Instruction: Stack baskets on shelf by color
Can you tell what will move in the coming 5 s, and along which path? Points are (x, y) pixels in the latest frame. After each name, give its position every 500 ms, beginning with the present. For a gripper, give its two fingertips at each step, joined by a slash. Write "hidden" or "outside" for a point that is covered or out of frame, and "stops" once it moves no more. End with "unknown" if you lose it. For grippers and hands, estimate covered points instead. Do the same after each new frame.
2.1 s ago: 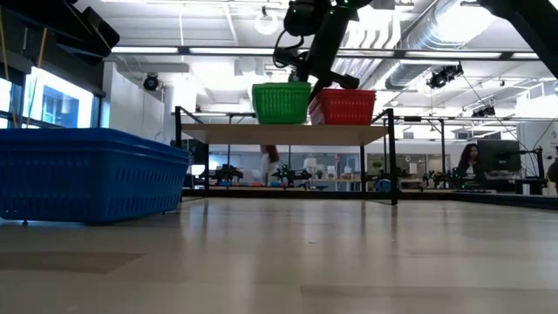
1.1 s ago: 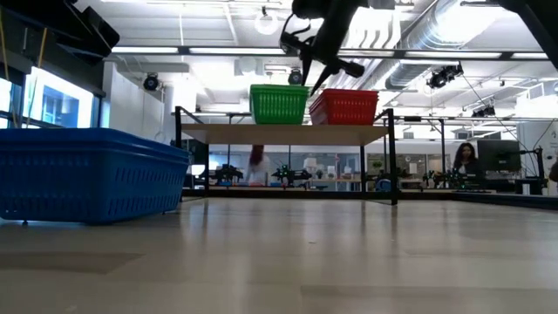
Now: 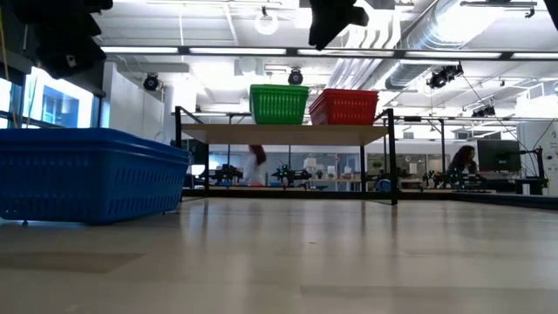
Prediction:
stack of blue baskets: (89, 175) (89, 175) (89, 175) (88, 175) (85, 175) (89, 146) (93, 117) (136, 85) (188, 53) (211, 56) (217, 81)
robot's left gripper: (105, 58)/(99, 37) (84, 108)/(87, 95) (92, 126)/(100, 116) (90, 150)/(100, 143) (75, 175)/(86, 171) (72, 179)/(73, 178) (96, 154)/(96, 153) (176, 74)/(177, 73) (201, 38)/(201, 38) (202, 66)/(203, 66) (212, 96)/(212, 95)

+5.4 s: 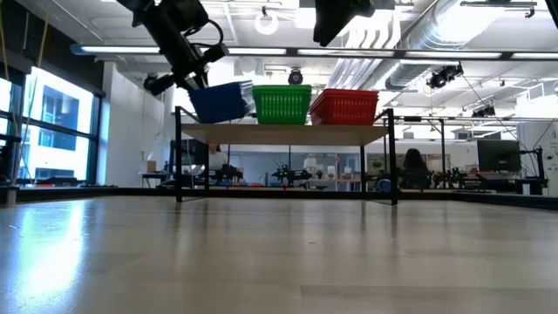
robot's left gripper: (209, 102)/(210, 101) (203, 108)/(204, 108) (205, 113)/(207, 112) (207, 109)/(214, 106) (208, 98)/(216, 94) (198, 82)/(205, 79) (165, 87)/(171, 86) (174, 99)/(179, 98) (179, 97)/(184, 96) (183, 95)/(188, 94) (187, 93)/(192, 91)
robot's right gripper: (318, 43)/(323, 46) (318, 43)/(323, 46) (318, 43)/(323, 46) (318, 43)/(323, 46) (318, 43)/(323, 46) (318, 43)/(323, 46) (328, 48)/(333, 50) (329, 55)/(334, 57) (344, 67)/(351, 68) (351, 88)/(357, 89) (344, 96)/(350, 96)

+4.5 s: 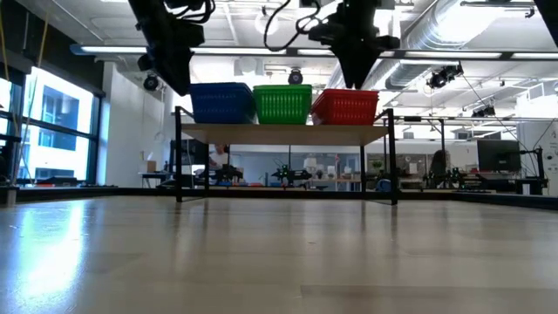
robot's left gripper: (183, 95)/(188, 94) (187, 93)/(192, 91) (181, 81)/(185, 80) (173, 59)/(177, 57) (173, 56)/(177, 54) (173, 56)/(177, 54) (173, 56)/(177, 54) (178, 62)/(180, 57) (167, 51)/(165, 44) (149, 73)/(144, 64) (134, 80)/(126, 71)
robot's right gripper: (351, 88)/(357, 89) (344, 96)/(350, 96) (359, 82)/(365, 81) (368, 86)/(375, 85) (389, 111)/(395, 109) (385, 110)/(391, 107) (384, 106)/(390, 104) (387, 67)/(394, 67) (359, 47)/(363, 51) (368, 41)/(369, 49) (396, 57)/(394, 65)

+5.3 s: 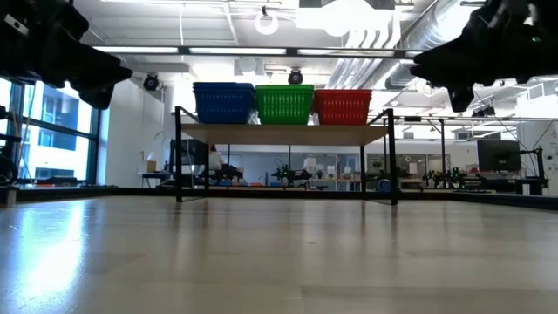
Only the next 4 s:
robot's right gripper: (411, 61)/(409, 70) (439, 28)/(433, 37) (447, 55)/(441, 64) (440, 65)/(435, 73) stops

